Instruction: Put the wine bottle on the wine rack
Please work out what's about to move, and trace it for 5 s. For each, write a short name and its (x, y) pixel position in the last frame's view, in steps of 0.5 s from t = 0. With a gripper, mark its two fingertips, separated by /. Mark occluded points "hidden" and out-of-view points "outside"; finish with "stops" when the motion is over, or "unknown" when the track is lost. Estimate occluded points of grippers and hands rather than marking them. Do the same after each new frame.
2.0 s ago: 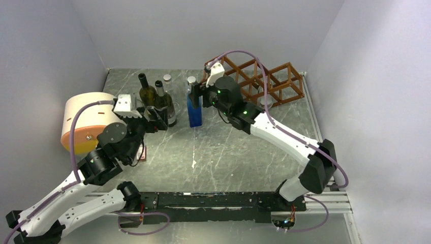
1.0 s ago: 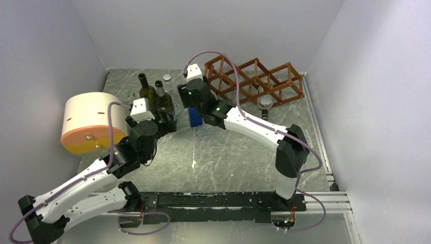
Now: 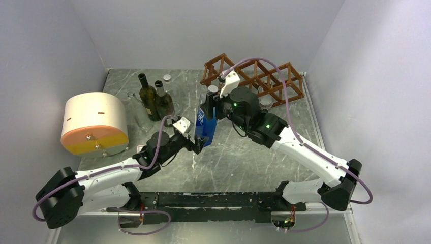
blue square glass bottle: (207, 121) (209, 121) (213, 119) (220, 113) (221, 111) (220, 110) (219, 110) (218, 112) (219, 109) (224, 103) (227, 106)
robot's left gripper: (194, 123)/(208, 136) (204, 122)/(215, 136) (209, 122)/(216, 135) (210, 100)/(216, 113) (213, 96)/(215, 108) (216, 96)/(217, 106) (218, 97)/(218, 107) (217, 98)/(217, 109) (215, 97)/(216, 108) (208, 91)/(215, 109) (195, 89)/(210, 102)
robot's right gripper: (202, 104)/(215, 99) (206, 107)/(219, 102) (210, 111)/(225, 105) (229, 98)/(247, 90) (229, 100)/(250, 93) (227, 123)/(247, 112) (226, 125)/(246, 115) (226, 127)/(243, 118) (226, 126)/(240, 119) (232, 121)/(247, 115) (234, 127)/(249, 123)

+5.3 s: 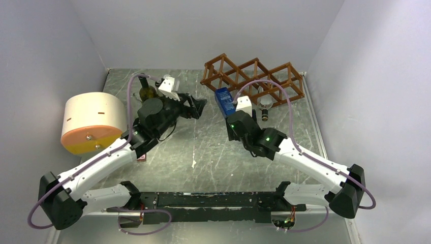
blue square glass bottle: (228, 109) (225, 105) (224, 106) (224, 104) (222, 103) (220, 99) (221, 92) (221, 86) (222, 83) stops
robot's left gripper: (190, 95)/(206, 100) (184, 98)/(200, 103) (184, 102)/(200, 107) (186, 106)/(201, 112) (186, 108)/(201, 114) stops
robot's right gripper: (232, 128)/(246, 124) (224, 119)/(238, 118) (223, 123)/(236, 123) (221, 118)/(234, 120) (218, 115)/(231, 119) (214, 109)/(225, 116) (213, 104)/(224, 110) (214, 98)/(225, 103) (215, 90)/(225, 97) (215, 87)/(225, 93) (214, 78)/(229, 86)

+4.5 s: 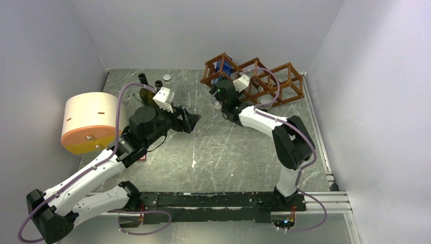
brown wine bottle with label: (165, 107) (165, 107) (165, 107) (165, 107) (165, 107) (177, 112) (185, 121) (188, 125) (189, 125) (191, 123) (195, 119)
robot's left gripper: (184, 109)/(199, 115) (183, 109)/(199, 115) (177, 104)/(195, 108) (156, 94)/(174, 90) (156, 89)/(168, 88) (169, 92)/(175, 93) (187, 103)/(193, 107) (181, 97)/(195, 106) (149, 97)/(166, 98) (146, 107)/(163, 107) (169, 115)/(185, 122)
robot's right gripper: (215, 86)/(226, 93) (215, 76)/(230, 85) (232, 73)/(250, 79) (239, 94)/(257, 97) (232, 100)/(249, 101) (230, 103)/(247, 103) (221, 106)/(237, 102) (209, 114)/(222, 106) (185, 115)/(197, 106) (180, 108)/(184, 105) (192, 101)/(196, 98)

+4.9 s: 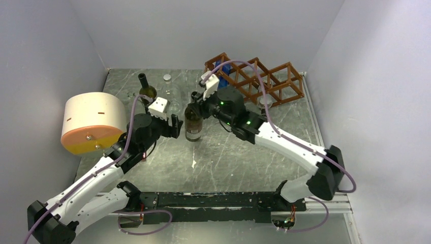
brown wine bottle with label: (194, 119) (199, 113) (201, 116) (203, 118) (203, 106) (201, 98) (201, 98) (201, 99) (204, 95) (217, 81) (239, 88)
robot's left gripper: (167, 115)/(183, 121) (189, 114)/(201, 130) (200, 114)/(207, 133) (203, 118)/(207, 136) (199, 95)/(203, 114) (204, 82)/(204, 99) (209, 86)/(205, 99) (208, 86)/(203, 100) (206, 83)/(203, 100) (204, 82)/(206, 100) (193, 85)/(209, 100)
robot's right gripper: (190, 104)/(194, 100) (200, 97)/(205, 94) (200, 104)/(204, 100) (204, 112)/(215, 99) (223, 107)/(237, 94) (222, 114)/(237, 103) (216, 124)/(230, 114) (218, 124)/(223, 120) (219, 124)/(224, 120) (227, 109)/(234, 106) (245, 117)/(252, 116)

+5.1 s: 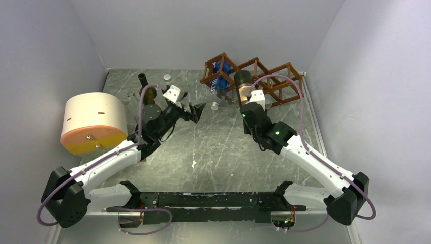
brown wine bottle with label: (246, 92) (252, 100) (253, 106) (252, 103) (253, 94) (252, 88) stops
robot's left gripper: (188, 93)/(205, 103) (186, 115)/(203, 118) (190, 112)/(206, 115) (190, 112)/(206, 115) (190, 112)/(206, 114) (190, 113)/(205, 116) (191, 115)/(207, 119) (192, 113)/(208, 117) (190, 101)/(206, 105) (178, 97)/(197, 101) (145, 81)/(169, 86)
robot's right gripper: (248, 122)/(255, 121) (254, 130)/(260, 130) (251, 130)/(258, 130) (250, 124)/(256, 124) (249, 116)/(255, 117) (248, 104)/(254, 105) (246, 97)/(255, 99) (247, 91)/(260, 95) (254, 84)/(268, 88) (240, 85)/(253, 85) (196, 98)/(208, 93)

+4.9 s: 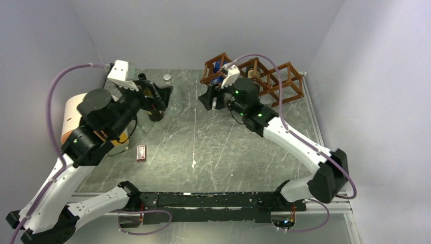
robot's left gripper: (150, 81)/(173, 86) (126, 83)/(152, 85) (109, 83)/(136, 83) (112, 85)/(138, 87) (110, 86)/(135, 88) (110, 86)/(136, 88) (111, 88)/(137, 88) (133, 103)/(155, 99) (138, 137)/(153, 129) (135, 128)/(148, 120) (133, 122)/(145, 114)
robot's right gripper: (199, 97)/(212, 93) (164, 98)/(176, 92) (139, 105)/(148, 98) (128, 103)/(136, 96) (134, 102)/(136, 100) (139, 102)/(142, 99) (138, 113)/(145, 107) (168, 125)/(175, 121) (182, 125)/(188, 123) (187, 122)/(194, 120) (191, 123)/(198, 121)

